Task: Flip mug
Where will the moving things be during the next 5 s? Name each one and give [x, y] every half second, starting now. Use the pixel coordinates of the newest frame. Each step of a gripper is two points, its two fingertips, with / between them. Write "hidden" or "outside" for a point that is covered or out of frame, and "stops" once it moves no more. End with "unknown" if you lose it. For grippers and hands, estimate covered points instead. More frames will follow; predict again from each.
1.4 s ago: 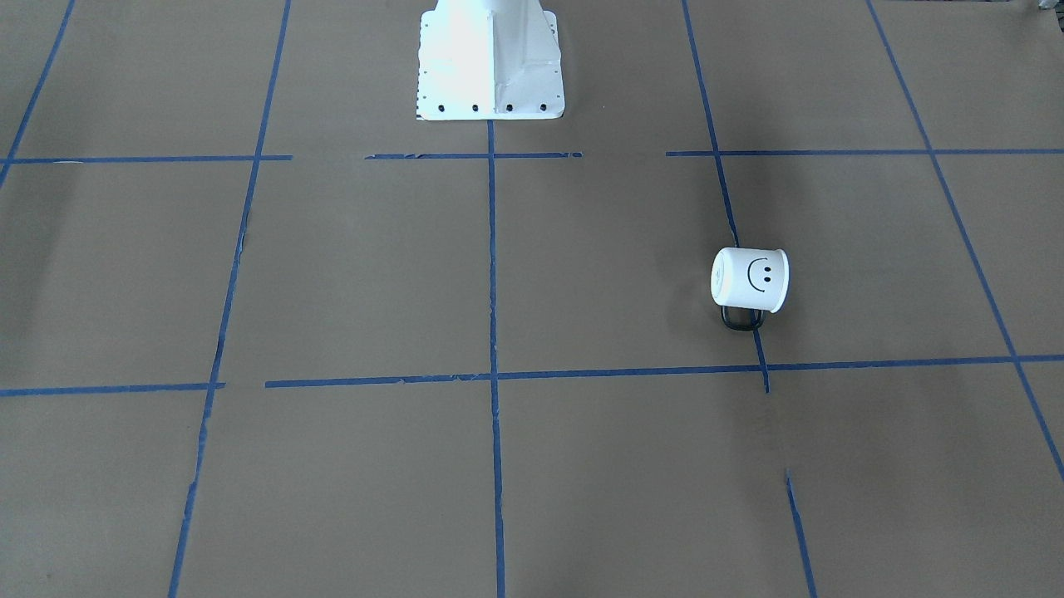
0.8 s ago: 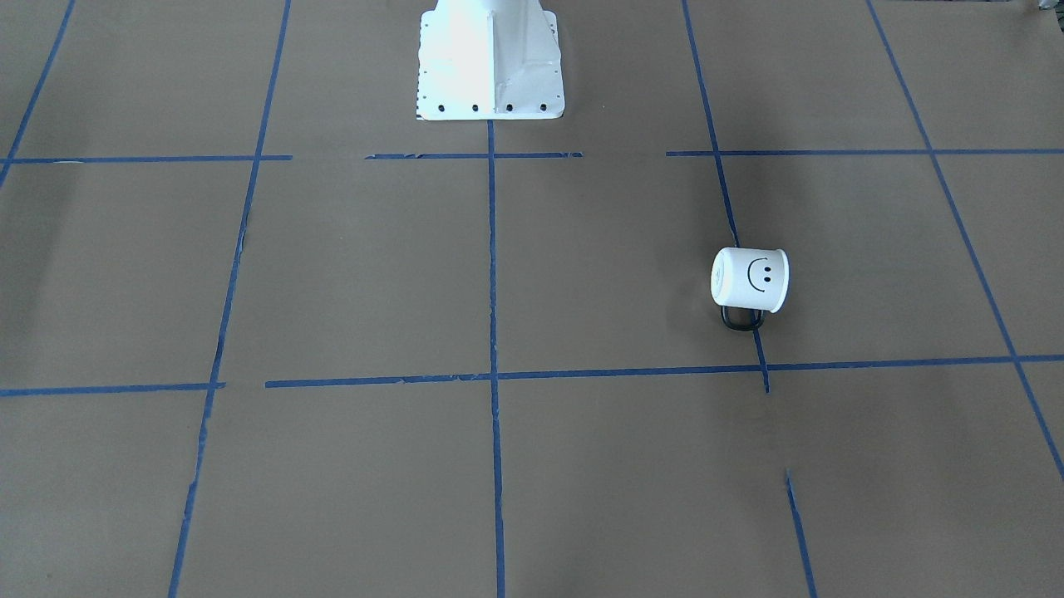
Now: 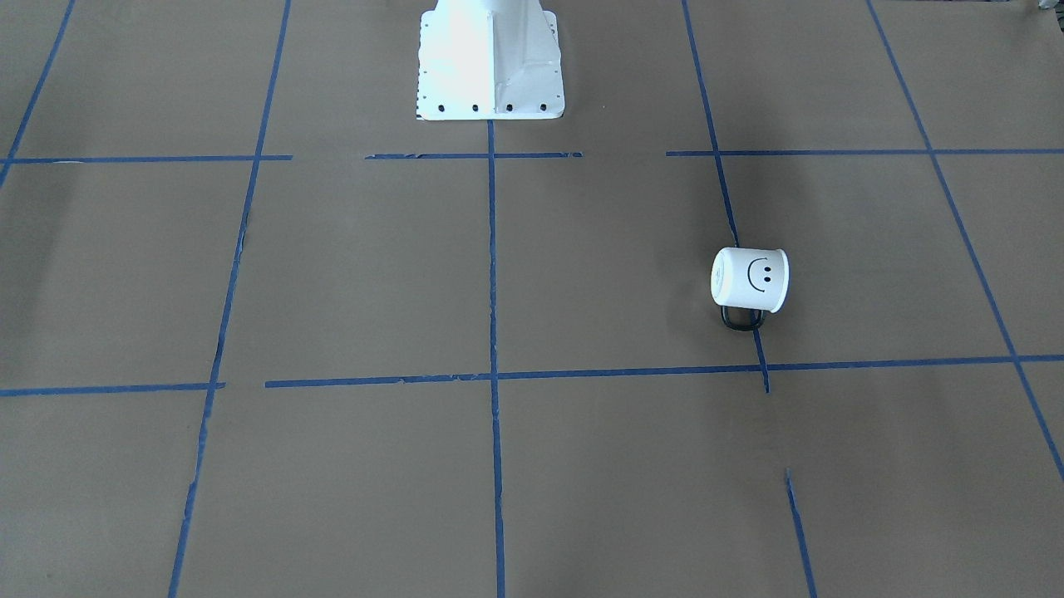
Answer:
robot's left gripper: outside outside/[1035, 237] [970, 267]/[933, 270] [902, 284]/[872, 278] [850, 271]/[823, 251] [816, 278]/[793, 258] [786, 276]/[774, 256] [776, 278]/[767, 256] [761, 282]/[755, 261] [750, 279]/[747, 267] [746, 267]/[745, 264]

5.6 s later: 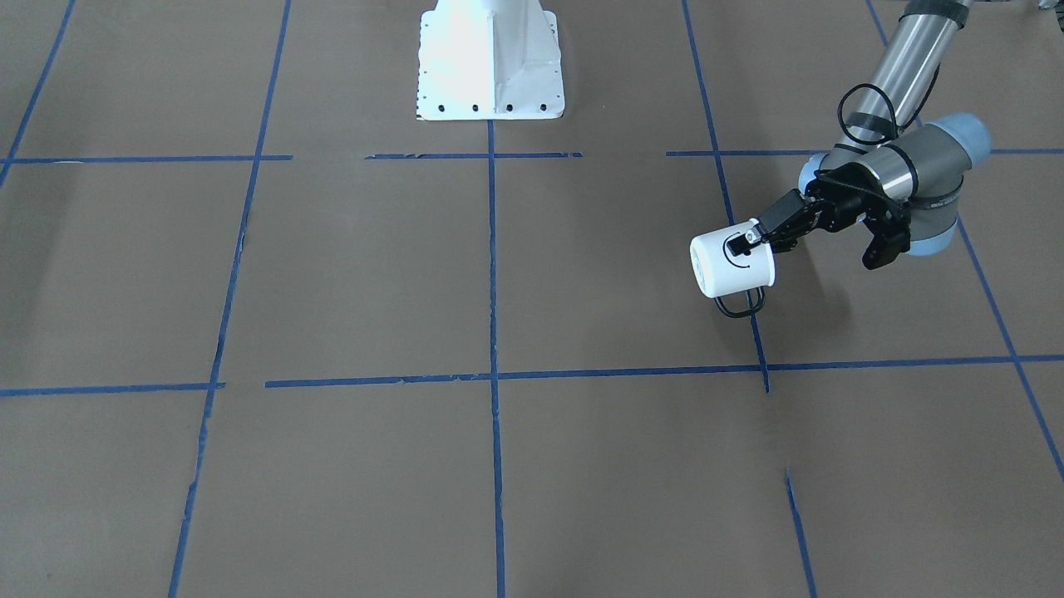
white smiley mug: [733, 264] [647, 290] [570, 300] [521, 282] [505, 281] stops
robot's left gripper: [727, 253]/[727, 251] [651, 286]/[650, 285] [543, 311]/[540, 312] [495, 294]/[492, 295] [481, 300]/[477, 302] [485, 306]/[482, 308] [484, 303]/[481, 304] [480, 301]/[477, 303] [481, 298]/[472, 303] [492, 280]/[448, 302] [516, 256]/[454, 280]

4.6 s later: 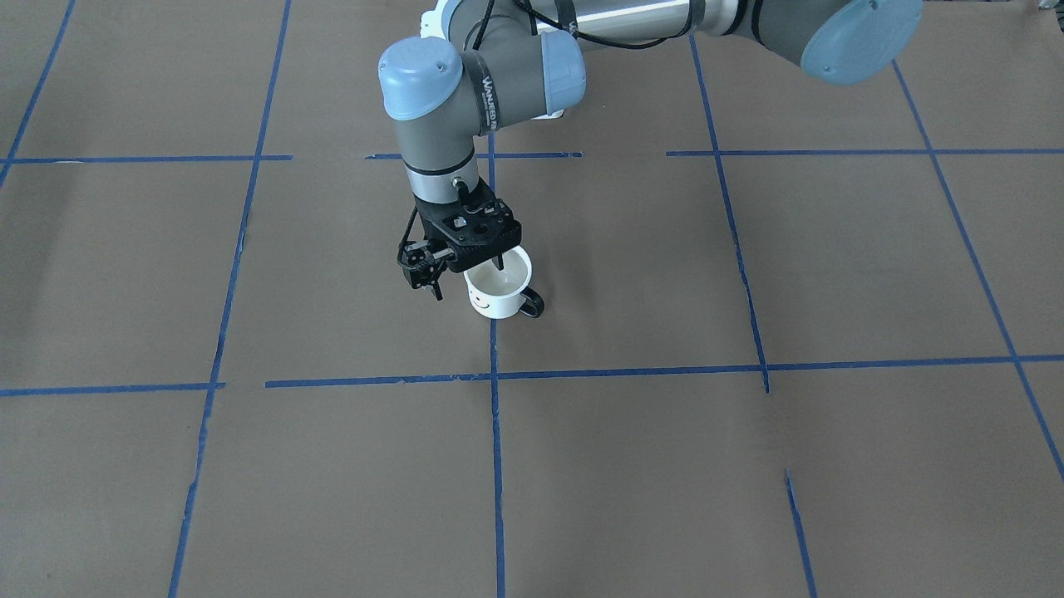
robot's left gripper: [496, 270]/[441, 296] [542, 253]/[477, 274] [739, 268]/[659, 276] outside/[1022, 262] outside outside outside outside outside outside outside

